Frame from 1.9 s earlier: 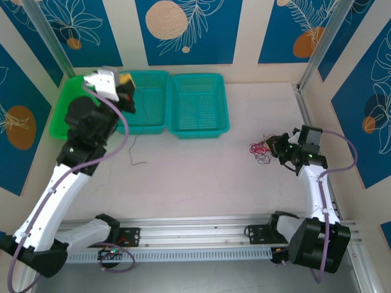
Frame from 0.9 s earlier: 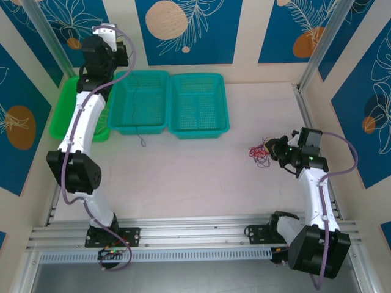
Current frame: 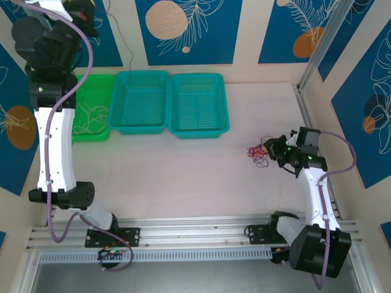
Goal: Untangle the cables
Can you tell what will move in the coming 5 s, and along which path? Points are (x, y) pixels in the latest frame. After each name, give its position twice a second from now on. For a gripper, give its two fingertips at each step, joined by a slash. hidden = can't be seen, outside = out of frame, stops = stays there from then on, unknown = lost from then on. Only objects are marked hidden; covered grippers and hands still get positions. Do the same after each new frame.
thin black cable: (122, 40) (130, 50) (138, 73) (143, 100) (144, 104) stops
thin black cable: (258, 156) (258, 156) (258, 156) (257, 156) (253, 155) (244, 152) (236, 149) (234, 146) (236, 142) (239, 139) (209, 140)
thin black cable: (260, 159) (260, 159) (260, 159) (259, 159) (255, 158) (247, 155) (239, 153) (240, 150) (247, 147) (255, 144) (262, 152)
thin red cable: (257, 152) (256, 152) (256, 153) (256, 153) (251, 152) (243, 149) (234, 146) (236, 144) (243, 142) (251, 140) (250, 144)
thin red cable: (260, 150) (259, 150) (259, 150) (259, 150) (254, 149) (245, 145) (236, 142) (237, 139) (246, 138) (255, 136) (265, 147)
robot's left gripper: outside outside (120, 29)/(120, 29) (128, 82)/(142, 80) (135, 57)/(153, 57) (180, 105)/(192, 112) (216, 153)/(219, 170) (221, 144)/(226, 163) (225, 140)/(227, 146) (219, 143)/(219, 143) (178, 134)/(178, 134)
robot's right gripper: (264, 144)/(264, 145) (263, 144)/(264, 145) (263, 145)/(264, 146) (263, 145)/(264, 146) (257, 145)/(258, 146) (245, 141)/(245, 142) (236, 137)/(237, 137) (231, 132)/(231, 133) (226, 131)/(227, 132) (245, 126)/(245, 127) (273, 139)/(273, 140)

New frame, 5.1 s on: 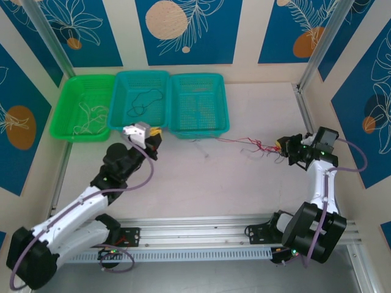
thin black cable: (202, 139) (178, 142) (151, 143) (120, 153) (129, 135) (120, 87) (123, 52) (130, 68) (137, 93) (139, 103) hidden
thin black cable: (265, 153) (262, 153) (274, 158) (270, 161) (254, 165) (246, 167) (247, 167) (247, 168) (248, 168) (247, 168) (244, 167)
thin red cable: (250, 144) (266, 148) (265, 151) (266, 155) (253, 158) (246, 159) stops
thin red cable: (268, 149) (278, 150) (286, 153) (280, 153) (259, 156) (249, 157) (250, 157) (251, 158) (252, 158) (251, 158) (249, 157)
robot's left gripper: (160, 129)/(160, 129) (126, 134)/(126, 134) (115, 133)/(115, 133) (100, 138)/(100, 138) (106, 109)/(106, 109) (104, 50)/(104, 50) outside (121, 37)/(121, 37) (121, 69)/(133, 67) (130, 52)/(144, 51) (180, 79)/(191, 85)
robot's right gripper: (277, 142)/(277, 143) (293, 147)/(293, 148) (286, 143)/(286, 145) (294, 149)/(294, 151) (261, 147)/(262, 148) (258, 148)/(259, 149) (259, 147)/(260, 148) (259, 148)/(260, 149) (261, 148)/(262, 149) (258, 147)/(259, 148) (256, 146)/(256, 147)

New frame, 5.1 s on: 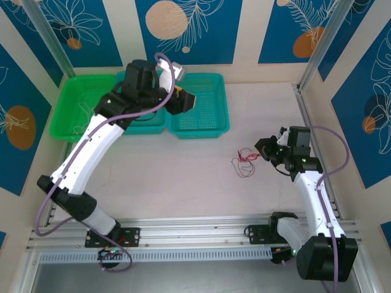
thin black cable: (244, 167) (238, 164) (236, 162) (232, 155) (225, 155) (224, 157) (171, 153) (161, 157) (163, 164) (160, 169) (138, 171)
thin red cable: (246, 159) (240, 157) (237, 152) (239, 152) (231, 156) (225, 156) (182, 155) (170, 160) (167, 165) (157, 170) (122, 174)
thin red cable: (249, 157) (246, 154) (246, 150) (256, 149) (258, 152) (244, 152) (181, 152) (168, 156) (169, 160) (181, 162) (239, 153)
robot's left gripper: (185, 92)/(195, 97) (217, 146)/(223, 156) (228, 151)/(233, 158) (224, 152)/(224, 152) (207, 151)/(207, 152) (200, 149)/(200, 149) (161, 138)/(161, 138) (163, 148)/(163, 148) (164, 152)/(164, 152) (150, 153)/(150, 153) (125, 156)/(125, 156)
robot's right gripper: (255, 145)/(256, 145) (251, 139)/(251, 140) (249, 135)/(249, 136) (261, 134)/(262, 135) (275, 145)/(275, 146) (253, 140)/(254, 141) (273, 148)/(273, 150) (198, 158)/(205, 160) (168, 157)/(176, 161) (178, 162)/(179, 162) (261, 144)/(261, 144)

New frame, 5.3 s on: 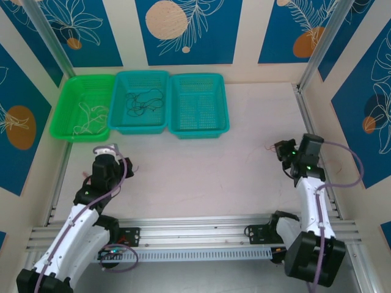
thin black cable: (125, 172) (148, 164) (162, 155) (162, 151) (165, 150) (162, 149) (149, 146) (117, 147) (120, 130) (131, 108) (136, 102)
thin red cable: (101, 176) (142, 173) (163, 167) (163, 167) (166, 166) (167, 160) (192, 147) (238, 134) (229, 146) (206, 165) (201, 167)
thin red cable: (273, 148) (218, 160) (204, 166) (206, 164) stops
robot's left gripper: (128, 160)/(128, 160) (146, 143)/(146, 143) (154, 137)/(154, 137) (156, 131)/(156, 131) (157, 130)/(157, 130) (156, 130)/(156, 130) (120, 129)/(120, 129) (96, 132)/(96, 132) (107, 127)/(107, 127) (121, 87)/(121, 87) (125, 61)/(125, 61)
robot's right gripper: (276, 145)/(276, 145) (221, 156)/(230, 162) (193, 158)/(205, 153) (178, 177)/(189, 163) (168, 172)/(178, 158) (166, 165)/(169, 160) (194, 153)/(195, 152) (246, 139)/(246, 139) (224, 151)/(224, 151) (208, 174)/(208, 174) (206, 171)/(206, 171)

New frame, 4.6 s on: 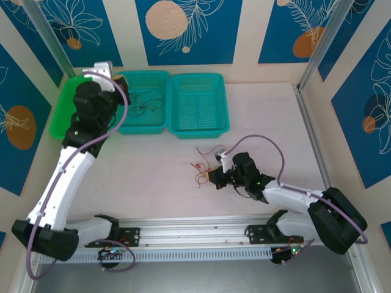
thin black cable: (134, 104) (137, 101) (139, 109) (139, 115) (137, 117) (138, 118) (141, 118) (144, 119) stops
thin red cable: (201, 169) (201, 166) (203, 164) (205, 163) (205, 156) (200, 164) (209, 163) (220, 170) (224, 175) (225, 176) (223, 159)
robot's left gripper: (121, 77)/(121, 77) (130, 64)/(130, 64) (135, 95)/(146, 94) (126, 92)/(144, 90) (129, 102)/(150, 100) (131, 105)/(150, 102) (130, 106)/(149, 101) (172, 139)/(185, 157) (182, 167)/(190, 189) (192, 180)/(197, 204) (191, 168)/(198, 193)
robot's right gripper: (207, 173)/(207, 173) (206, 171)/(207, 171) (210, 169)/(210, 169) (211, 168)/(211, 168) (211, 166)/(211, 166) (203, 164)/(208, 163) (198, 151)/(208, 148) (213, 153)/(223, 153) (219, 159)/(228, 160) (231, 171)/(236, 172) (235, 158)/(235, 158)

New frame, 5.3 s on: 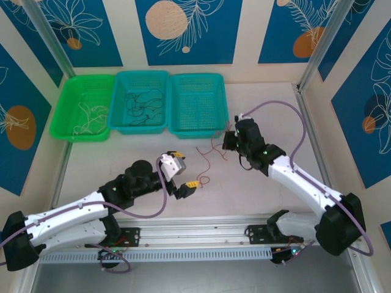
thin red cable: (221, 142) (195, 112) (190, 118) stops
thin red cable: (208, 162) (208, 162) (208, 162) (208, 162) (207, 163) (206, 165) (205, 133) (196, 112) (192, 109) stops
robot's left gripper: (185, 159)/(198, 181) (160, 150)/(181, 162) (159, 152)/(180, 166) (180, 164)/(191, 186) (181, 166)/(192, 188) (179, 166)/(190, 188) (180, 158)/(193, 179) (157, 145)/(179, 155) (142, 147)/(165, 151) (111, 144)/(135, 143) (108, 146)/(130, 146)
robot's right gripper: (228, 135)/(228, 135) (202, 106)/(206, 106) (210, 111)/(218, 112) (211, 159)/(219, 157) (203, 164)/(210, 162) (207, 160)/(207, 160) (214, 136)/(214, 135) (201, 91)/(202, 91) (199, 98)/(207, 97) (251, 131)/(266, 132) (254, 139)/(272, 141)

